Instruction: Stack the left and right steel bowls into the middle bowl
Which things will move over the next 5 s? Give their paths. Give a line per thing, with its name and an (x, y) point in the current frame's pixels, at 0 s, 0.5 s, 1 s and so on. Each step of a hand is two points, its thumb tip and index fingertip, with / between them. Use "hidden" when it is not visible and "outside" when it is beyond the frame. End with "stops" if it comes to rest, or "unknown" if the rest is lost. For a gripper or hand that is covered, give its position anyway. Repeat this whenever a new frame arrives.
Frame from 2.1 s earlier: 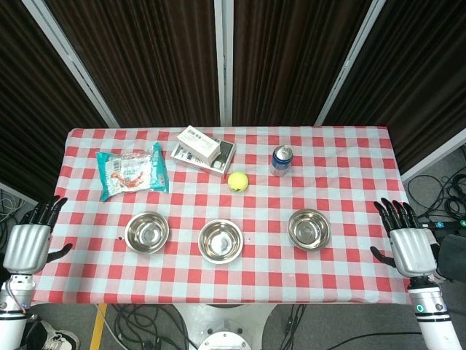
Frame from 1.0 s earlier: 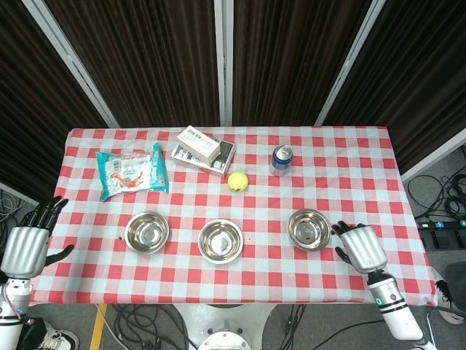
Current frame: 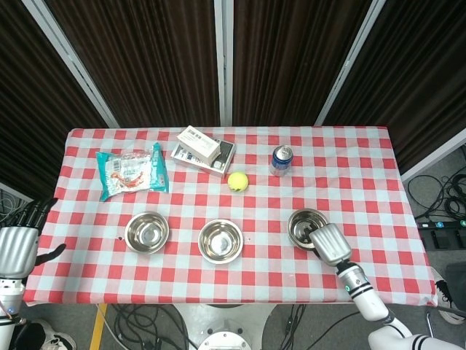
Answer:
steel bowl: (309, 230) (306, 223) (298, 219) (248, 220) (226, 233) (222, 237) (220, 241) stops
left robot hand: (65, 245)/(57, 198) (63, 244)/(55, 197) (62, 244)/(53, 197) (58, 247)/(49, 200) (54, 250)/(45, 203) (51, 251)/(43, 203) (52, 249)/(44, 203) (58, 248)/(52, 201) (89, 256)/(92, 210) (118, 264)/(132, 225) (135, 266)/(154, 238)
right robot hand: (313, 249)/(305, 231) (309, 245)/(301, 228) (301, 242)/(293, 224) (255, 243)/(242, 224) (235, 254)/(220, 239) (232, 256)/(215, 239) (237, 254)/(202, 222) (289, 218)/(268, 178) (380, 231)/(384, 175) (390, 228)/(398, 172) (392, 227)/(401, 171)

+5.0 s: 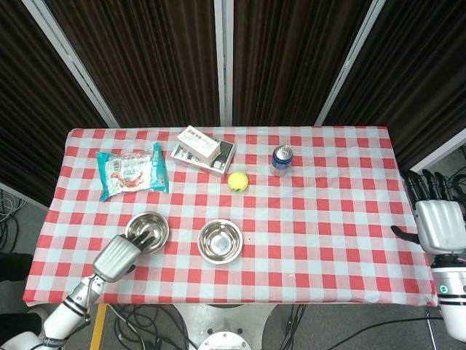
steel bowl: (147, 233) (147, 233) (147, 233) (147, 233) (147, 232) (145, 230) (149, 228) (177, 231) (208, 239) (219, 240) (221, 241)
left robot hand: (135, 266)/(154, 238) (133, 261)/(149, 236) (135, 257)/(149, 236) (138, 254)/(149, 236) (138, 252)/(149, 236) (139, 251)/(149, 236) (144, 248)/(153, 233) (172, 250)/(181, 237) (202, 256)/(211, 245) (210, 255)/(218, 244) (192, 236)/(201, 223)
right robot hand: (392, 227)/(401, 171) (392, 228)/(400, 172) (390, 227)/(399, 171) (392, 227)/(402, 172) (393, 227)/(403, 172) (395, 227)/(405, 173) (396, 225)/(407, 170) (406, 219)/(426, 161) (416, 215)/(443, 156) outside outside

